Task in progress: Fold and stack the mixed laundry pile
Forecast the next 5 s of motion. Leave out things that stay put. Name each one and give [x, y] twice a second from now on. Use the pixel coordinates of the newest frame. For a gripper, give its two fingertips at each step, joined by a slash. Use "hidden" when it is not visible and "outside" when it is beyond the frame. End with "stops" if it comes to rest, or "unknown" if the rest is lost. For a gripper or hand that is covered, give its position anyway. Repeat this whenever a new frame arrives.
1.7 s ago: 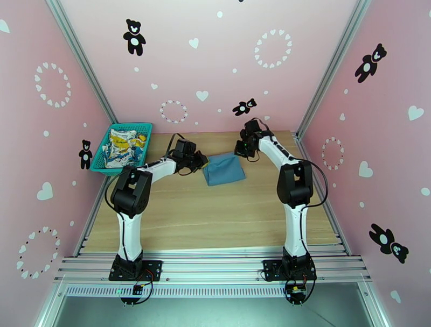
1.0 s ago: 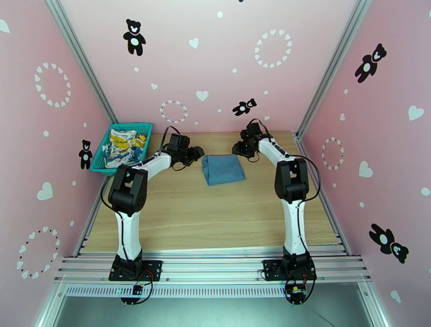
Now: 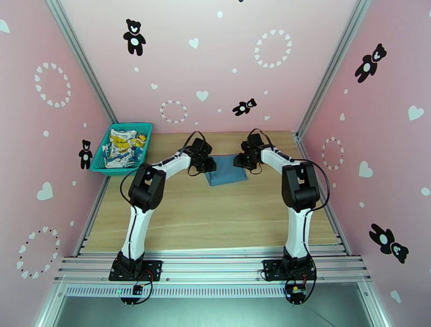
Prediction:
folded blue garment: [225, 170] [225, 172] [224, 173] [224, 173] [223, 175] [237, 169] [263, 156] [279, 148] [282, 148] stops
left gripper: [213, 168]/[212, 170] [211, 173]/[209, 176] [208, 168]/[208, 173] [208, 173]/[208, 177] [209, 178]/[208, 180] [208, 178]/[207, 181] [207, 177]/[206, 181] [206, 177]/[205, 182] [206, 177]/[205, 182] [207, 177]/[205, 182] [177, 159]/[176, 165]
right gripper: [236, 162]/[237, 166] [236, 164]/[238, 168] [232, 163]/[233, 168] [229, 164]/[231, 168] [228, 168]/[230, 171] [240, 163]/[242, 164] [261, 149]/[262, 151] [271, 141]/[273, 143] [268, 140]/[269, 144] [264, 139]/[266, 145] [254, 144]/[256, 150]

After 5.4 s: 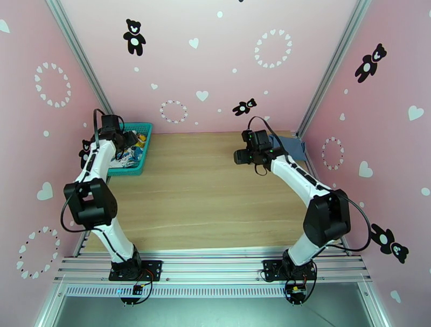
white, yellow and blue patterned shorts: [124, 148] [124, 148] [156, 156] [187, 163] [219, 171] [215, 179] [212, 182] [214, 180] [243, 170] [254, 174] [243, 189]
left gripper: [138, 139]/[136, 145] [141, 146]/[138, 150] [161, 144]/[159, 147] [180, 141]/[179, 144] [200, 139]/[200, 141] [199, 159]/[198, 165] [194, 182]/[193, 189] [193, 189]/[193, 196] [194, 178]/[193, 186] [194, 175]/[192, 182] [195, 179]/[194, 186]
right gripper: [236, 157]/[237, 163] [234, 168]/[235, 174] [240, 168]/[242, 174] [247, 167]/[249, 173] [254, 167]/[255, 173] [246, 178]/[248, 184] [237, 180]/[239, 184] [239, 168]/[240, 171] [251, 148]/[252, 151] [247, 150]/[248, 154] [231, 168]/[233, 175]

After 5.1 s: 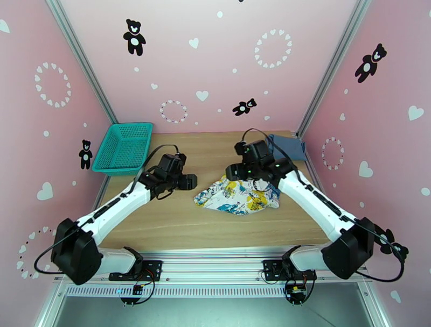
white, yellow and blue patterned shorts: [240, 192] [240, 192] [240, 192] [231, 192] [217, 193] [216, 194] [215, 194] [214, 193] [216, 192] [223, 174] [204, 155]
left gripper: [195, 180]/[194, 187] [237, 172]/[232, 178] [241, 177]/[238, 178] [218, 175]/[216, 177] [192, 183]/[190, 187] [221, 201]/[215, 205] [229, 206]/[224, 209] [225, 203]/[223, 205] [212, 182]/[210, 184] [182, 142]/[182, 145] [121, 119]/[121, 123]
right gripper: [228, 172]/[230, 179] [262, 175]/[263, 181] [272, 182]/[273, 187] [268, 180]/[270, 185] [260, 180]/[263, 186] [251, 180]/[253, 186] [247, 184]/[249, 188] [245, 184]/[246, 186] [251, 174]/[252, 176] [275, 141]/[275, 144] [302, 126]/[301, 129]

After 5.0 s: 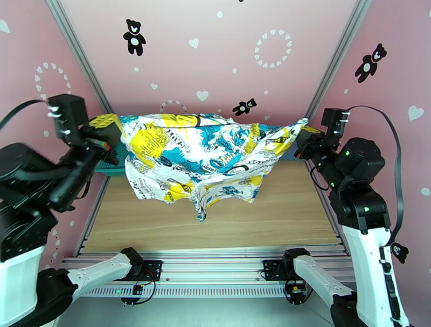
white, yellow and blue patterned shorts: [204, 155] [218, 203] [218, 199] [220, 195] [219, 192] [212, 192] [212, 192] [212, 192] [214, 190] [218, 178] [223, 170]
left gripper: [121, 119]/[121, 123] [187, 157]/[186, 160] [191, 157]/[190, 161] [196, 156]/[195, 159] [200, 153]/[199, 155] [201, 161]/[200, 165] [195, 196]/[194, 203] [193, 229]/[190, 235] [192, 234]/[191, 236] [179, 194]/[179, 196] [154, 147]/[155, 150]
right gripper: [302, 126]/[301, 129] [260, 180]/[261, 183] [261, 179]/[262, 184] [262, 179]/[263, 182] [261, 183]/[263, 185] [257, 197]/[258, 200] [260, 198]/[263, 203] [264, 199]/[267, 204] [266, 195]/[267, 197] [276, 175]/[276, 177] [297, 156]/[297, 159]

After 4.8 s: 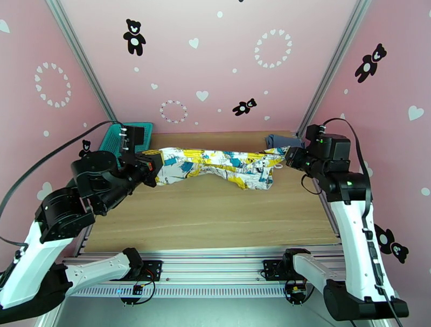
white, yellow and blue patterned shorts: [221, 167] [225, 176] [225, 183] [222, 190] [218, 196] [217, 196] [217, 196] [217, 196] [216, 194] [219, 185] [220, 183]
left gripper: [160, 153]/[161, 155] [144, 138]/[145, 141] [150, 142]/[151, 145] [171, 158]/[171, 163] [191, 174]/[191, 180] [193, 162]/[192, 166] [191, 158]/[190, 162] [189, 170]/[189, 175] [192, 158]/[191, 160] [192, 147]/[191, 149] [187, 152]/[186, 158]
right gripper: [286, 155]/[286, 157] [314, 159]/[313, 162] [308, 165]/[308, 169] [281, 173]/[281, 177] [253, 180]/[254, 186] [256, 188]/[258, 192] [261, 190]/[264, 196] [257, 176]/[259, 182] [251, 160]/[252, 163] [249, 149]/[251, 151] [262, 152]/[265, 157]

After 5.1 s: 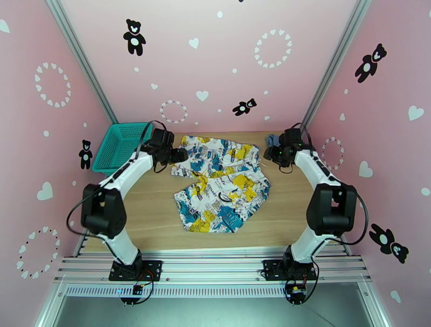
white, yellow and blue patterned shorts: [220, 183] [220, 183] [220, 183] [222, 179] [223, 182] [222, 185] [222, 184] [223, 175] [217, 160] stops
left gripper: [186, 154]/[185, 160] [190, 205]/[189, 211] [191, 223]/[190, 227] [189, 204]/[188, 206] [186, 198]/[185, 203] [191, 222]/[190, 229] [196, 222]/[194, 225] [190, 198]/[189, 200] [182, 157]/[181, 159] [185, 146]/[180, 153] [181, 146]/[176, 153]
right gripper: [265, 153]/[268, 159] [263, 174]/[267, 179] [264, 184]/[266, 187] [269, 183]/[270, 185] [268, 188]/[269, 190] [266, 192]/[267, 194] [268, 191]/[269, 193] [270, 180]/[272, 182] [265, 157]/[266, 159] [251, 145]/[256, 151] [255, 141]/[259, 147]

